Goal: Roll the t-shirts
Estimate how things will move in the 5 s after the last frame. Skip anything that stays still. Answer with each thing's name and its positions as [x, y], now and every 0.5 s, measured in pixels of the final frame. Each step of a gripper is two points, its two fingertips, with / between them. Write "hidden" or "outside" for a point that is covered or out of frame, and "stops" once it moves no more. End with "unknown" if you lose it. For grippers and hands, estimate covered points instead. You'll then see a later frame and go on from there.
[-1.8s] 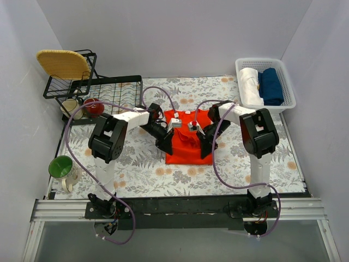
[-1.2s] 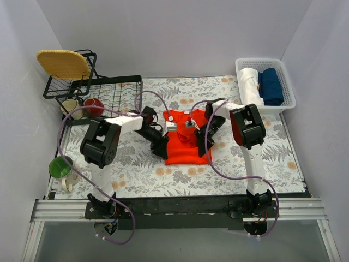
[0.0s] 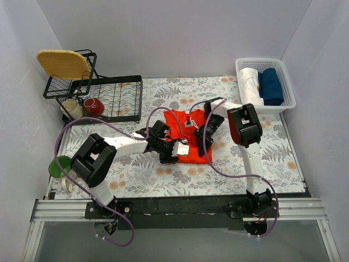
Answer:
robot's left gripper: [177, 154]/[175, 164] [176, 158]/[176, 162] [176, 161]/[176, 165] [172, 161]/[172, 163] [172, 161]/[173, 163] [172, 160]/[173, 165] [171, 153]/[172, 165] [172, 158]/[172, 170] [174, 160]/[174, 162] stops
robot's right gripper: [200, 156]/[199, 155] [213, 150]/[213, 136] [205, 163]/[203, 147] [201, 166]/[198, 150] [201, 170]/[198, 159] [198, 162]/[198, 161] [194, 158]/[194, 157] [196, 159]/[196, 159] [198, 164]/[197, 148] [199, 168]/[199, 150] [196, 163]/[195, 151]

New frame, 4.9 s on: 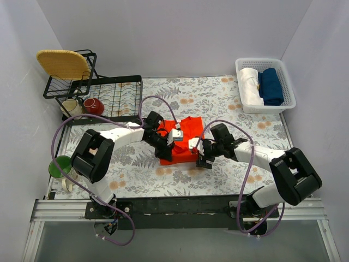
robot's left gripper: [172, 159]/[172, 161] [172, 157]/[172, 158] [172, 153]/[172, 154] [167, 147]/[167, 152] [175, 148]/[173, 160] [168, 158]/[166, 167] [169, 159]/[168, 160] [169, 152]/[169, 153] [170, 148]/[170, 149] [168, 151]/[168, 152] [162, 147]/[163, 158]
robot's right gripper: [196, 165]/[196, 150] [197, 163]/[196, 161] [197, 159]/[197, 158] [195, 157]/[195, 156] [195, 157]/[195, 157] [195, 158]/[195, 157] [195, 156]/[195, 155] [202, 149]/[204, 131] [193, 156]/[192, 139] [190, 155]/[189, 145] [190, 146]/[190, 143]

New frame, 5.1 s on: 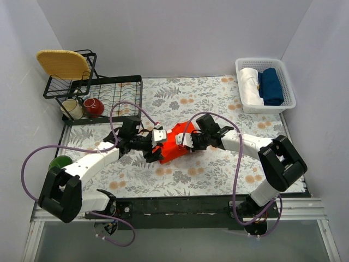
red-orange t-shirt: [176, 143] [178, 145] [179, 150] [180, 158] [181, 166] [178, 166] [176, 165] [176, 163] [178, 162] [179, 161] [175, 163]
robot's left gripper: [163, 146]/[165, 158] [168, 151]/[171, 162] [171, 162]/[172, 165] [170, 168]/[170, 169] [163, 172]/[163, 173] [161, 174]/[161, 176] [148, 163]/[149, 169] [168, 162]/[167, 172] [168, 168]/[167, 176] [169, 168]/[169, 171] [168, 170]/[168, 172]
robot's right gripper: [191, 147]/[190, 144] [193, 152]/[193, 149] [195, 155]/[195, 153] [198, 164]/[198, 161] [193, 169]/[192, 167] [190, 169]/[190, 168] [189, 168]/[189, 168] [188, 167]/[188, 167] [186, 165]/[187, 165] [200, 146]/[202, 134] [194, 164]/[190, 146]

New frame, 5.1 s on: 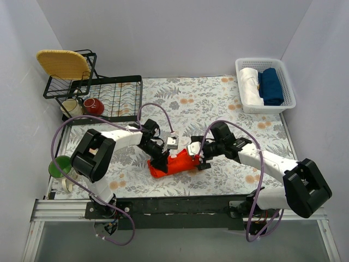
robot's left gripper: [168, 170]/[168, 172] [167, 168]/[167, 170] [166, 166]/[165, 169] [163, 159]/[164, 171] [162, 168]/[163, 170] [162, 169]/[162, 170] [159, 169]/[160, 173] [157, 148]/[159, 156] [171, 158]/[171, 158] [177, 161]/[177, 162] [180, 164]/[180, 164]
robot's right gripper: [193, 165]/[189, 146] [191, 170]/[185, 152] [185, 160]/[184, 157] [184, 158]/[183, 155] [187, 162]/[187, 158] [191, 164]/[190, 162] [188, 162]/[188, 161] [188, 162]/[189, 162] [189, 163]/[189, 163] [189, 163]/[189, 163] [193, 158]/[197, 154]

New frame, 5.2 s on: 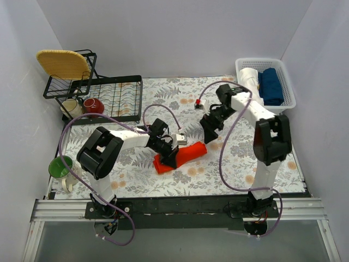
red-orange t-shirt: [179, 157] [178, 156] [177, 154] [175, 153] [174, 150] [173, 149] [179, 154] [187, 161] [190, 164] stops
robot's left gripper: [176, 168]/[176, 168] [174, 165]/[174, 166] [175, 163]/[175, 163] [176, 161]/[176, 161] [174, 156]/[174, 156] [166, 137]/[167, 138] [152, 129]/[161, 143] [173, 149]/[175, 168] [173, 160]/[175, 175] [174, 165]/[174, 172] [174, 166]/[174, 173]
robot's right gripper: [204, 143]/[208, 134] [206, 148]/[209, 128] [189, 165]/[185, 150] [184, 163]/[179, 149] [181, 154]/[176, 145] [175, 147]/[172, 142] [183, 155]/[182, 151] [187, 161]/[186, 159] [188, 160]/[188, 159] [192, 167]/[188, 155] [184, 171]/[180, 157]

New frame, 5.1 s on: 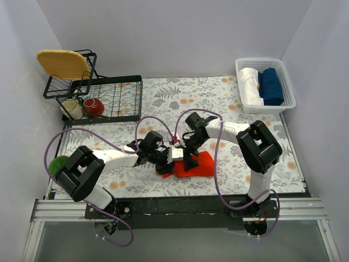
red-orange t-shirt: [190, 166] [190, 162] [190, 163] [189, 164] [188, 165] [187, 166] [185, 168] [180, 168] [171, 166] [155, 147] [188, 136]
robot's left gripper: [174, 166]/[174, 173] [173, 167]/[173, 172] [172, 168]/[172, 173] [172, 168]/[172, 173] [171, 168]/[171, 173] [169, 169]/[170, 174] [168, 168]/[168, 173] [163, 170]/[163, 175] [148, 167]/[154, 185] [123, 152]/[135, 169] [107, 78]/[131, 92]
robot's right gripper: [184, 171]/[180, 157] [188, 156]/[190, 140] [192, 143]/[197, 131] [183, 168]/[182, 151] [181, 168]/[177, 152] [185, 175]/[180, 159] [184, 178]/[180, 161] [177, 175]/[175, 159] [170, 171]/[170, 157] [154, 145]/[154, 144] [194, 135]/[195, 133]

